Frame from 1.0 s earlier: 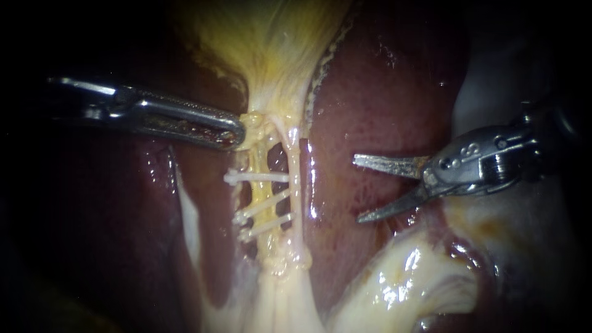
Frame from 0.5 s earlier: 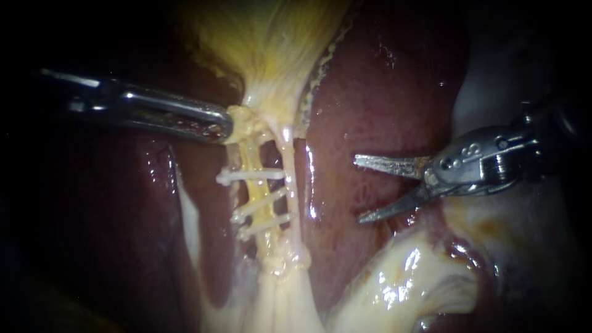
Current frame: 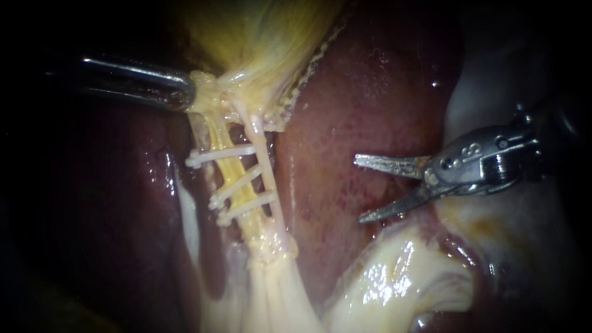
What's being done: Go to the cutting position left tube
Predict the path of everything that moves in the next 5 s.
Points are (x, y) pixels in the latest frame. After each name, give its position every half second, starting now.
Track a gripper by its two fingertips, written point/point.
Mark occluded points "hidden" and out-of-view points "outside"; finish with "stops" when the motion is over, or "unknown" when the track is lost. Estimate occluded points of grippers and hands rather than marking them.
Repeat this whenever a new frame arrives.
yellow tube with white clips: (237, 179) (239, 183) (241, 187) (243, 190) (244, 191) (245, 192) (245, 192) (245, 193) (245, 193) (238, 195) (232, 195)
thin pink tube: (267, 174) (270, 177) (273, 181) (276, 183) (277, 184) stops
left gripper: (196, 91)/(191, 103) (200, 95)/(195, 107) (204, 100)/(199, 112) (208, 104)/(203, 116) (209, 106)/(204, 117) (211, 108)/(206, 119) (212, 109)/(207, 120) stops
right gripper: (354, 159)/(359, 220) (335, 159)/(339, 218) (316, 160)/(319, 216) (298, 160)/(300, 214) (287, 162)/(285, 214) (275, 164)/(271, 213) (265, 164)/(259, 212) (251, 150)/(248, 195) (246, 163)/(236, 203) (230, 170)/(221, 209) (208, 174)/(205, 210)

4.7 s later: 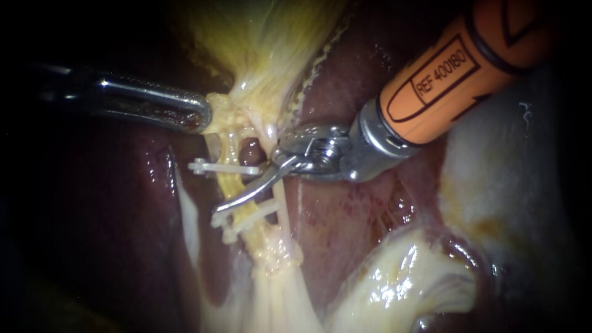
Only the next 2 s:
yellow tube with white clips: (235, 195) (230, 195) (225, 195) stops
right gripper: (223, 173)/(215, 211) (198, 175)/(198, 210) (174, 178)/(181, 209) (160, 177)/(173, 209) (154, 176)/(171, 208)

